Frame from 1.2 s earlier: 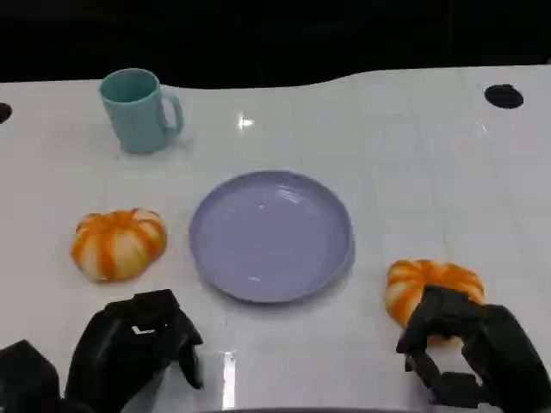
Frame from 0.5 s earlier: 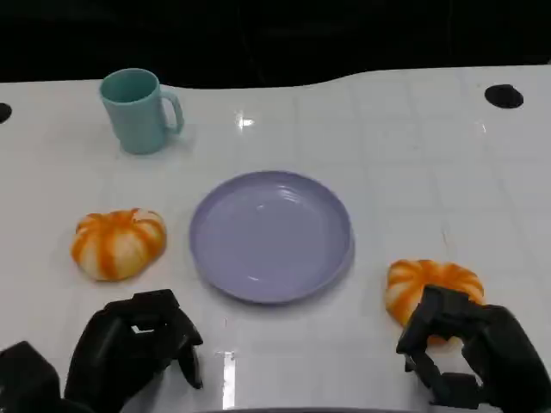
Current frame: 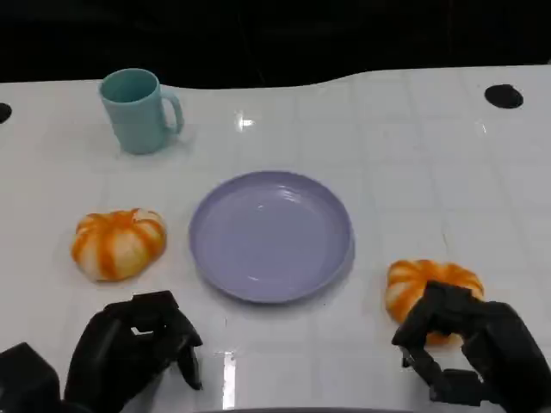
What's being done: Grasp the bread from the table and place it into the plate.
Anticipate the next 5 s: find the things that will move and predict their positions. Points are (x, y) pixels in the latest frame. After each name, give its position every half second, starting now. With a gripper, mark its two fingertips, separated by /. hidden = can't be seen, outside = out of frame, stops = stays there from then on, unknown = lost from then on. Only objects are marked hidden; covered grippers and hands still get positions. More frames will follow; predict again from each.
orange-striped bread roll: (434, 301) (434, 301) (434, 301) (434, 301) (435, 298) (438, 289) (441, 281) (432, 265) (405, 237) (329, 220) (305, 217)
right gripper: (405, 348)/(394, 342) (400, 349)/(375, 275) (413, 353)/(379, 271) (425, 356)/(383, 267) (432, 352)/(388, 264) (433, 337)/(394, 265) (433, 322)/(401, 265) (422, 303)/(397, 255) (396, 277)/(375, 231) (325, 261)/(298, 217) (308, 257)/(273, 202)

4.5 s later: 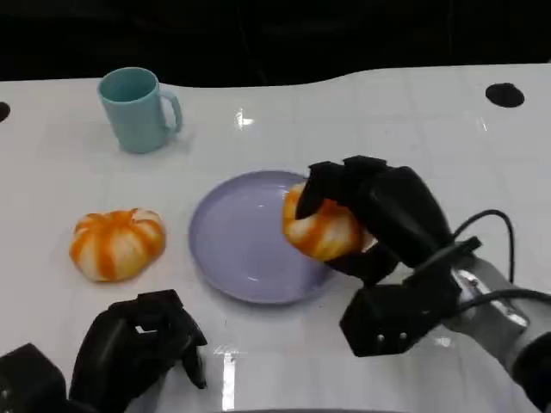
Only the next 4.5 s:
orange-striped bread roll: (329, 220) (305, 217) (282, 224) (271, 255) stops
right gripper: (325, 261)/(298, 217) (308, 257)/(273, 202) (291, 254)/(254, 187) (284, 260)/(253, 181) (297, 276)/(264, 189) (342, 299)/(318, 247) (391, 321)/(370, 305) (408, 333)/(389, 329) stops

